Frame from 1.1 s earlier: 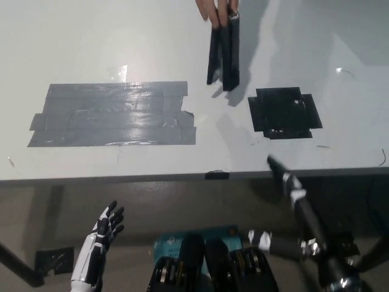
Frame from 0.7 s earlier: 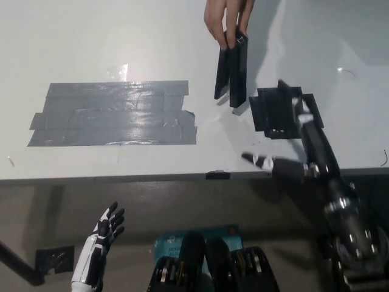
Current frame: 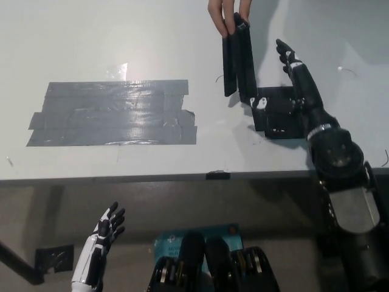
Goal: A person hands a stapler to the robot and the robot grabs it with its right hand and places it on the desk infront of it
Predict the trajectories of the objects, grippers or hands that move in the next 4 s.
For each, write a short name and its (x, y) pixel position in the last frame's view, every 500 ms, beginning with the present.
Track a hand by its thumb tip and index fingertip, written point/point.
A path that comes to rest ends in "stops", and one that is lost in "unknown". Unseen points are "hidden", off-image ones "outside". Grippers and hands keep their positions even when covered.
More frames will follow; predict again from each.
black stapler: (239, 60) (241, 58) (237, 62) (248, 52) (251, 51) (245, 69) (251, 124) (251, 135) (256, 131)
human hand: (244, 21)/(232, 33) (243, 19)/(231, 31) (237, 25)/(225, 37) (236, 25)/(225, 28) outside outside outside outside outside
left robot hand: (105, 220)/(116, 203) (106, 220)/(117, 202) (106, 219)/(117, 201) (106, 218)/(117, 199) (107, 216)/(118, 197) (108, 214)/(118, 195) (108, 210)/(118, 192) (111, 208)/(121, 189) (113, 207)/(124, 189)
right robot hand: (244, 101)/(277, 40) (227, 88)/(258, 27) (216, 94)/(242, 44) (234, 78)/(252, 50) (240, 75)/(255, 46) (242, 94)/(246, 53) (256, 143)/(248, 110) (249, 149)/(235, 101) (256, 130)/(241, 70)

